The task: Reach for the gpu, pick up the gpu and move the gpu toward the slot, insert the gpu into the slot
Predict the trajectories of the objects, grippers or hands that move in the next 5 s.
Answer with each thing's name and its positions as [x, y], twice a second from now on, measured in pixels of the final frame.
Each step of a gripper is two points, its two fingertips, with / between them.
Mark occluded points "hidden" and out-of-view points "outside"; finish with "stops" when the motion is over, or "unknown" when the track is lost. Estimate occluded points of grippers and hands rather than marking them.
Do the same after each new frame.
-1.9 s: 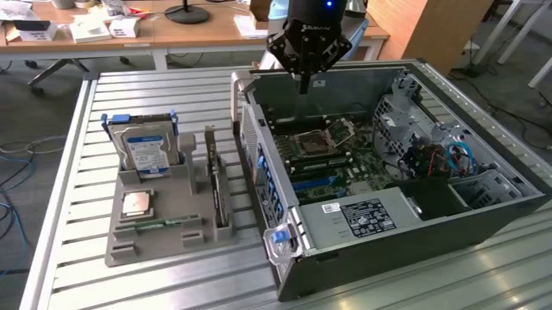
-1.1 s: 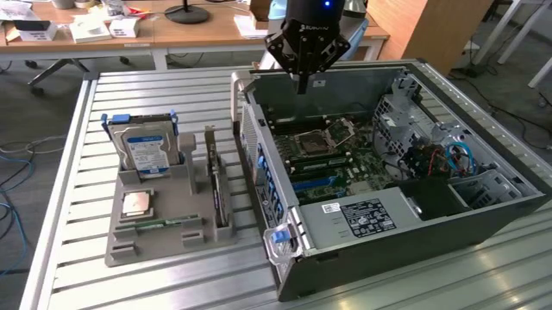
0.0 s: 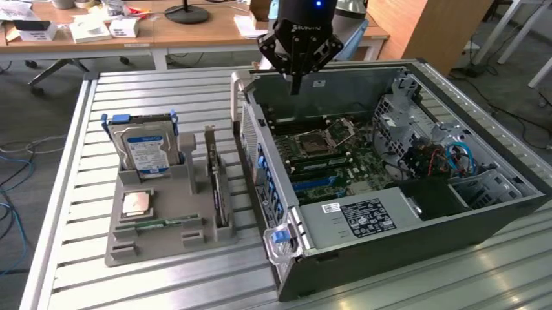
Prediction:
gripper: [294, 92]/[292, 92] [290, 92]/[289, 92] [288, 92]/[286, 92] [285, 92]/[283, 92] [283, 93]/[281, 93] [280, 93]/[278, 93] [276, 93]/[275, 93] [273, 93]/[271, 94] [268, 94]/[267, 94] [265, 94]/[263, 94] [259, 95]/[257, 95]

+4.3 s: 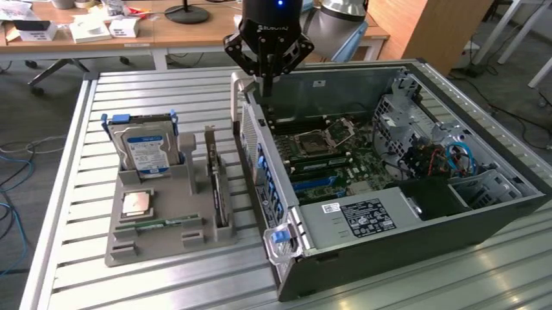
gripper: [266, 94]/[264, 94] [261, 94]/[260, 95] [255, 95]/[253, 95] [247, 96]/[245, 96] [239, 97]/[237, 97] [232, 98]/[230, 98] [229, 100]/[227, 100] [226, 104]/[224, 104] [224, 109]/[222, 109] [219, 114]/[217, 114] [215, 120]/[213, 120]

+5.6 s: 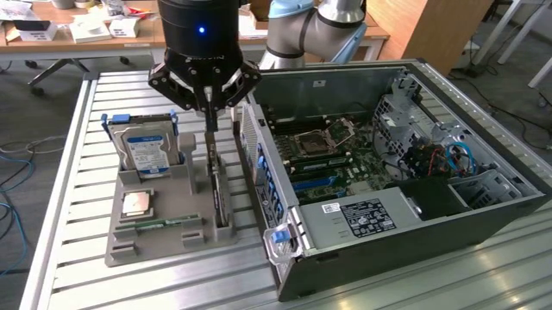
gripper: [213, 128]/[211, 129] [214, 135]/[212, 136] [215, 140]/[213, 140] [215, 140]/[213, 140] [215, 140]/[213, 140] [216, 140]/[212, 140] [224, 139]/[203, 141] [229, 138]/[198, 141] stops

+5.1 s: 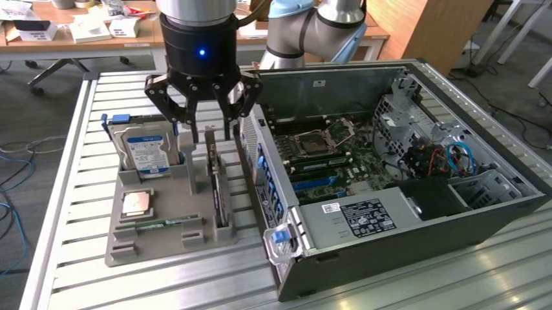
gripper: [226, 137]/[198, 140] [225, 139]/[198, 142] [225, 142]/[198, 145] [225, 145]/[198, 148] [224, 148]/[198, 152] [224, 151]/[198, 154] [222, 151]/[198, 154] [220, 153]/[195, 156] [219, 156]/[195, 160] [220, 161]/[196, 165] [223, 167]/[199, 170]

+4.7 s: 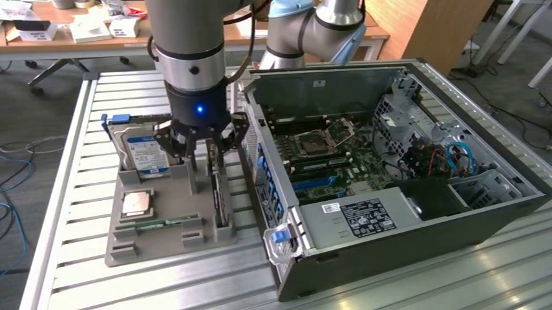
gripper: [221, 164]/[197, 168] [226, 167]/[202, 171] [227, 171]/[204, 174] [227, 174]/[204, 178] [227, 177]/[205, 181] [227, 180]/[205, 184] [227, 180]/[205, 184] [224, 181]/[209, 183] stops

